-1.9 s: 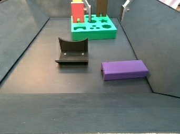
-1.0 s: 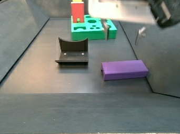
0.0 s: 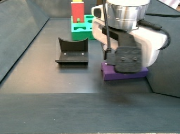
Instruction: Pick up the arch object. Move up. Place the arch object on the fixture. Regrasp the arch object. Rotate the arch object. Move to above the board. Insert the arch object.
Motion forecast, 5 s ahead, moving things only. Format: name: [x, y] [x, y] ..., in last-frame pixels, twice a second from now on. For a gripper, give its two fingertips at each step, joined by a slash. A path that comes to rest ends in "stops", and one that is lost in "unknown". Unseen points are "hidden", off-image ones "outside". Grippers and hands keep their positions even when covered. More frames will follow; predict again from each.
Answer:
purple arch block: [125, 70] [125, 70] [125, 70] [124, 70] [124, 70] [123, 70] [125, 66] [127, 56] [130, 42] [133, 27] [112, 21]
gripper: [107, 60]/[125, 72] [109, 60]/[122, 75] [111, 63]/[120, 78] [114, 63]/[122, 78] [115, 67]/[119, 74] [115, 68]/[118, 75] [116, 63]/[120, 70] [117, 55]/[122, 62] [120, 42]/[126, 49] [121, 26]/[127, 32] [103, 20]/[111, 24]

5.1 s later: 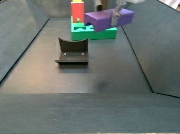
purple arch block: [109, 20] [95, 17] [83, 15] [75, 14] [74, 17] [73, 23] [73, 35] [72, 39] [72, 41] stops
gripper: [101, 20]/[109, 24] [88, 18]/[98, 20] [78, 15]/[88, 17] [66, 13]/[77, 15] [67, 12]/[77, 13] [68, 23]/[78, 23] [68, 42]/[77, 42] [68, 44]/[77, 44] [62, 42]/[82, 43] [59, 27]/[81, 27] [56, 12]/[80, 12]

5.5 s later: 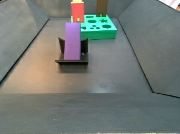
purple arch block: [73, 41] [73, 41] [73, 41] [73, 41] [73, 41] [73, 41] [73, 41] [73, 41] [73, 41] [79, 33] [86, 25]
gripper: outside outside outside outside outside outside [59, 1]/outside [62, 21]/[83, 20] [63, 33]/[83, 32] [72, 30]/[81, 29] [79, 19]/[89, 19]

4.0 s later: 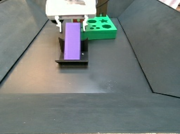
purple arch block: [73, 41] [79, 33] [86, 25] [96, 15] [111, 10] [119, 10] [117, 11] [115, 13] [114, 14] [115, 14] [116, 14]
gripper: [63, 33]/[83, 32] [72, 30]/[81, 29] [79, 19]/[89, 19] [88, 3]/[100, 3] outside outside outside outside/[119, 0] outside outside/[120, 0] outside/[118, 0]

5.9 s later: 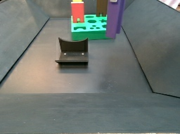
purple arch block: [116, 13] [116, 13] [116, 13] [116, 13] [116, 20] [112, 37] stops
gripper: outside/[115, 0] outside outside outside [121, 12]/[110, 12] [117, 30]/[107, 30] [117, 31]/[107, 31] [117, 31]/[107, 31] [123, 27]/[101, 27] [127, 12]/[103, 12] [126, 11]/[105, 13]

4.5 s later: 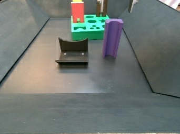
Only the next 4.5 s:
gripper: [127, 12]/[103, 12] [126, 11]/[105, 13] [123, 10]/[107, 15] [120, 9]/[111, 16] [116, 9]/[116, 16] [112, 9]/[120, 17] [108, 9]/[124, 16] [106, 10]/[127, 15] [104, 11]/[128, 14] [104, 12]/[128, 13]

